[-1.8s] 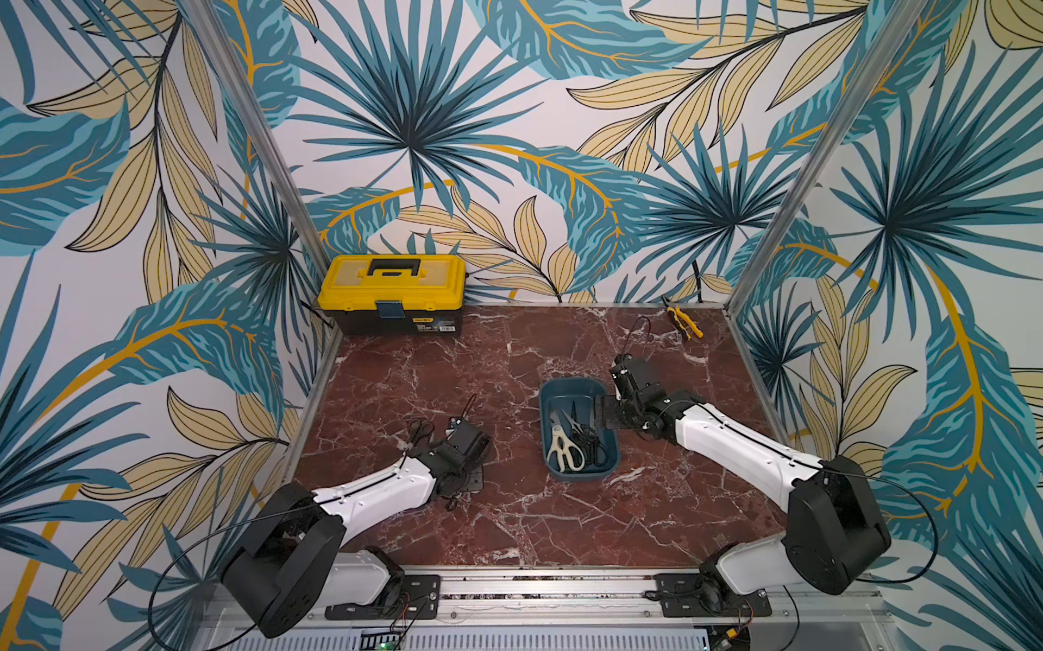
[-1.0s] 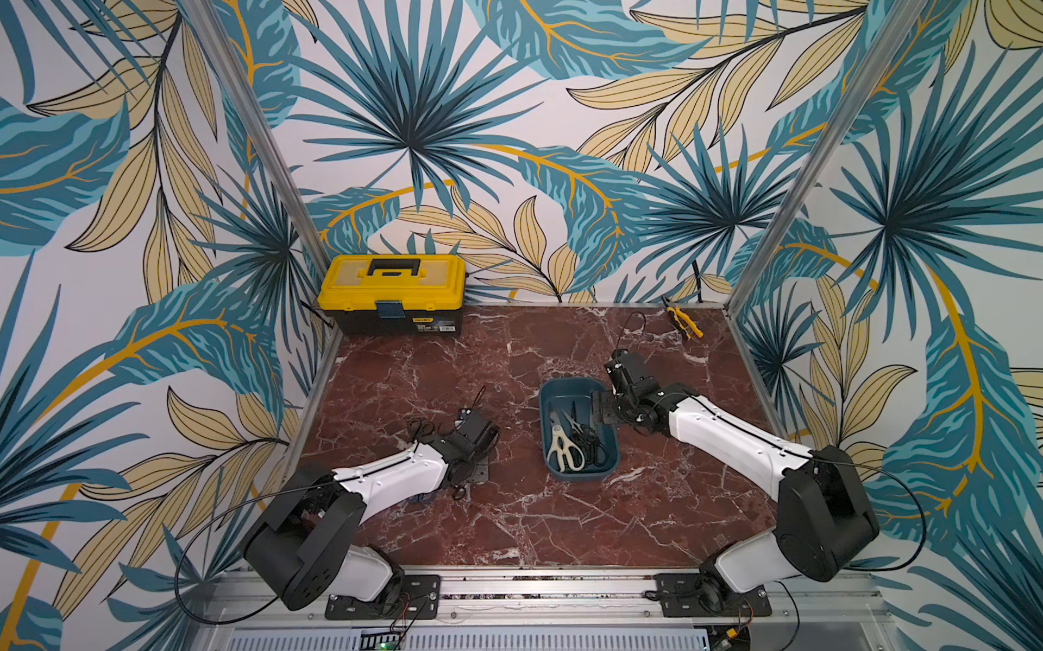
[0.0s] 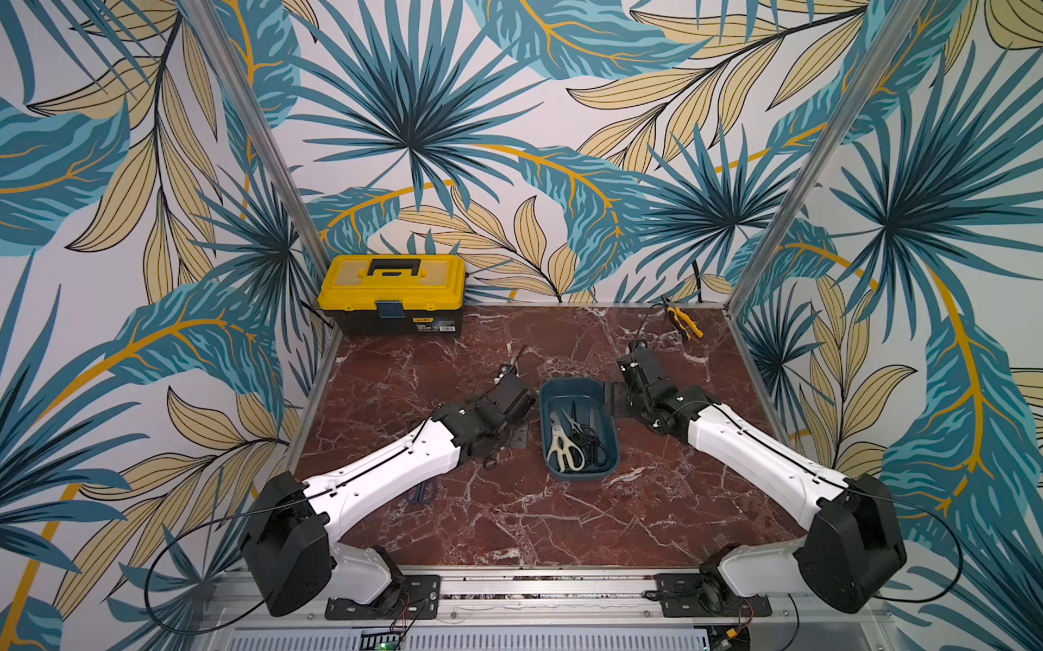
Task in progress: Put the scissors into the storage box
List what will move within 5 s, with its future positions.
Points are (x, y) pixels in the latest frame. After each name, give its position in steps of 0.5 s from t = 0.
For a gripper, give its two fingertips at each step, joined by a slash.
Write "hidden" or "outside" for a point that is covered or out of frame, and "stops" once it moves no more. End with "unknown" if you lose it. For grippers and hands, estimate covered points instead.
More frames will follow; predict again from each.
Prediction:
beige-handled scissors: (502, 444) (554, 447) (579, 443) hidden hidden hidden hidden hidden hidden hidden (580, 439)
blue-handled scissors: (422, 485) hidden (422, 485) (422, 485) (422, 485) (422, 485) (424, 485) (431, 486) (436, 485) (440, 483) (456, 459)
robot's left gripper: (509, 425)/(518, 426) (577, 449)/(585, 451) (575, 422)/(607, 427) (425, 429)/(461, 424) (414, 474)/(445, 466) (411, 486)/(434, 477) (432, 481)/(446, 476) (435, 481)/(451, 476) (435, 491)/(451, 487) (443, 483)/(449, 482) (451, 470)/(458, 469)
robot's right gripper: (609, 393)/(644, 391) (639, 393)/(678, 396) (636, 400)/(674, 402) (542, 449)/(565, 421) (527, 453)/(549, 420) (531, 448)/(556, 417) (538, 443)/(565, 414) (538, 440)/(566, 411) (537, 438)/(565, 410) (538, 437)/(566, 409) (552, 418)/(587, 395)

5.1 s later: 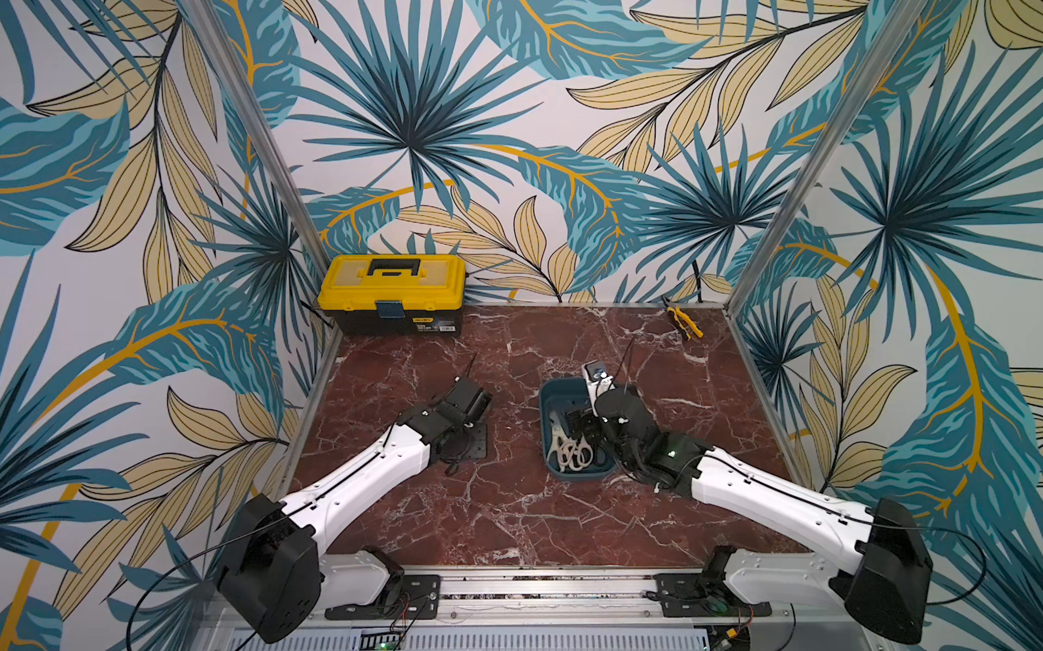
blue-handled scissors: (461, 451) hidden hidden (562, 435) (562, 435) hidden hidden hidden hidden hidden (562, 435)
small black-handled scissors: hidden hidden hidden hidden (412, 444) (412, 444) (412, 444) (409, 444) (407, 443) (429, 431) (529, 404)
robot's left gripper: (468, 446)/(476, 445) (570, 440)/(577, 442) (572, 443)/(579, 444) (554, 421)/(583, 423) (416, 395)/(444, 383) (390, 430)/(413, 418) (397, 435)/(413, 427) (401, 431)/(410, 427) (404, 426)/(409, 424) (427, 419)/(432, 417) (538, 388)/(544, 388)
robot's right gripper: (569, 402)/(611, 385) (639, 387)/(685, 394) (635, 389)/(680, 396) (622, 393)/(667, 395) (552, 445)/(580, 413) (523, 467)/(545, 427) (527, 464)/(552, 425) (527, 464)/(552, 425) (531, 460)/(557, 422) (551, 432)/(585, 403) (613, 392)/(659, 387)

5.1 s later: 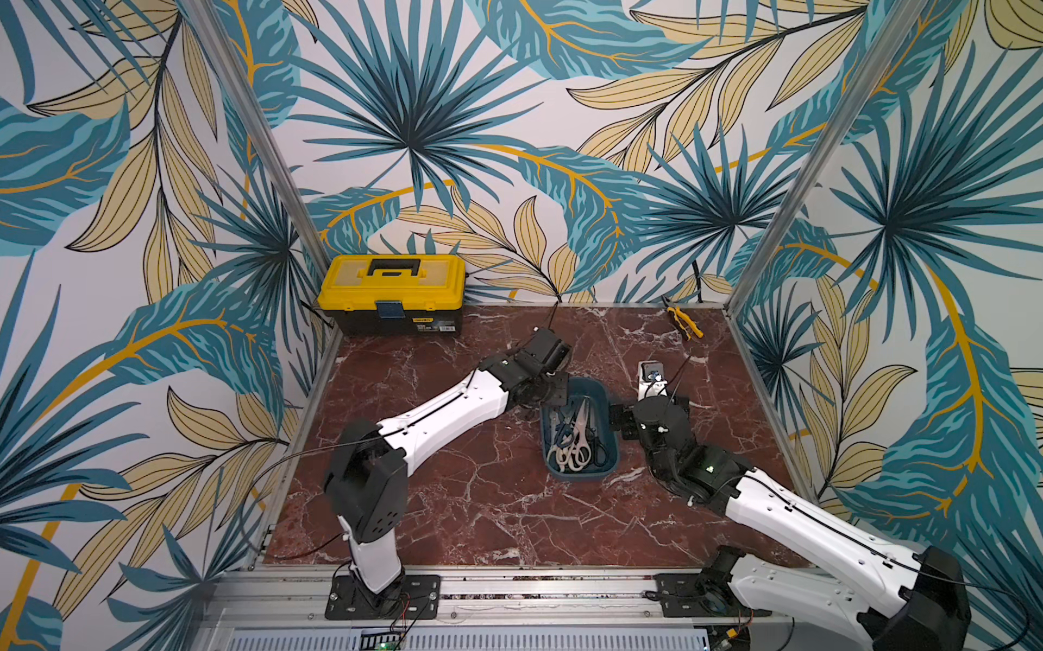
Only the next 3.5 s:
small black-handled scissors: (543, 400) (570, 408) (578, 410) stops
robot's left gripper: (553, 391)/(559, 392) (573, 406)/(579, 407) (566, 386)/(592, 387) (421, 377)/(469, 375) (359, 432)/(406, 425) (381, 413)/(425, 413) (398, 398)/(440, 400) (389, 387)/(430, 386)
robot's right gripper: (616, 393)/(662, 389) (622, 397)/(669, 395) (629, 395)/(677, 395) (665, 388)/(712, 394) (670, 396)/(713, 403) (658, 397)/(700, 400) (658, 383)/(699, 386) (657, 387)/(697, 390)

